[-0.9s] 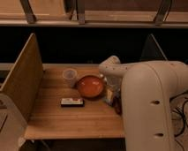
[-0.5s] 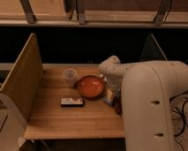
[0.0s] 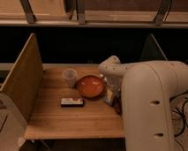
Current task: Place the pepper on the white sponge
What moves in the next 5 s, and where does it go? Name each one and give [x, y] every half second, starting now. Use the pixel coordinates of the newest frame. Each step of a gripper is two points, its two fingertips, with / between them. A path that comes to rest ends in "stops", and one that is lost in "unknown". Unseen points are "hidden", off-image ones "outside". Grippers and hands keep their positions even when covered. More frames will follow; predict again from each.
dark red pepper: [117, 106] [117, 106] [117, 106] [117, 106] [117, 106] [117, 106] [117, 106] [117, 106] [117, 107] [118, 105] [115, 99]
robot's right gripper: [110, 101]/[123, 90] [110, 101]/[123, 90] [110, 101]/[123, 90] [111, 97]/[124, 85] [113, 98]/[128, 87] [110, 102]/[125, 92] [110, 109]/[125, 99] [111, 110]/[127, 101] [111, 107]/[123, 100] [114, 104]/[117, 103] [112, 97]/[113, 97]

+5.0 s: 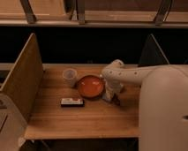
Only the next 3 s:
dark red pepper: [115, 99] [115, 89] [115, 90] [116, 94] [115, 94] [113, 93] [111, 92]
robot's right gripper: [112, 97]/[113, 97] [111, 88]/[112, 87] [112, 87]/[112, 87] [112, 93]/[113, 92] [112, 93]/[113, 93] [109, 93]/[109, 92] [105, 94]/[111, 88]

